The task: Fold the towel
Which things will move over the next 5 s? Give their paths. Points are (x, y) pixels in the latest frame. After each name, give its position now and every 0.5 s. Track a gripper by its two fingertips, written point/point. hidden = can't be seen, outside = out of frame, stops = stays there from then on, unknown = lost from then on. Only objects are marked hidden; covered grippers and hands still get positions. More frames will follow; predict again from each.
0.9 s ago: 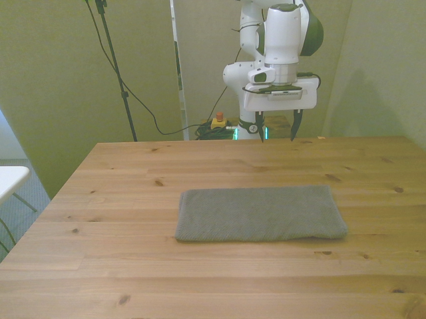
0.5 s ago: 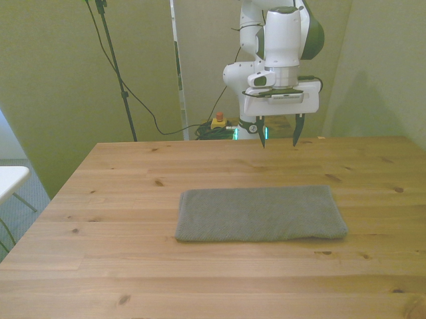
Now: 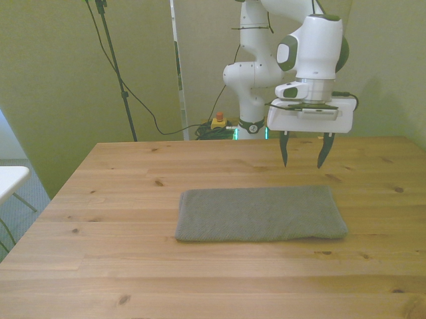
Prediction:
gray towel: (259, 214) (259, 214) (259, 214) (259, 214) (258, 214) (258, 214) (256, 214) (253, 213) (245, 211) (230, 209) (220, 209)
gripper: (284, 163)/(315, 164) (310, 185)/(341, 191) (310, 195)/(338, 205) (302, 199)/(330, 209) (294, 199)/(321, 210) (298, 202)/(316, 209) (302, 204)/(311, 208) (306, 203)/(307, 204) (289, 191)/(289, 192) (252, 180)/(252, 180) (225, 188)/(226, 188)

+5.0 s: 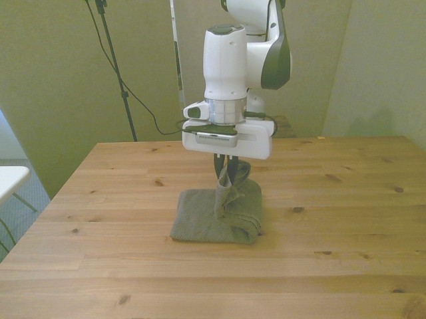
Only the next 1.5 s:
gripper: (225, 188)/(226, 188) (216, 196)/(217, 196) (209, 183)/(222, 185) (229, 155)/(255, 159)

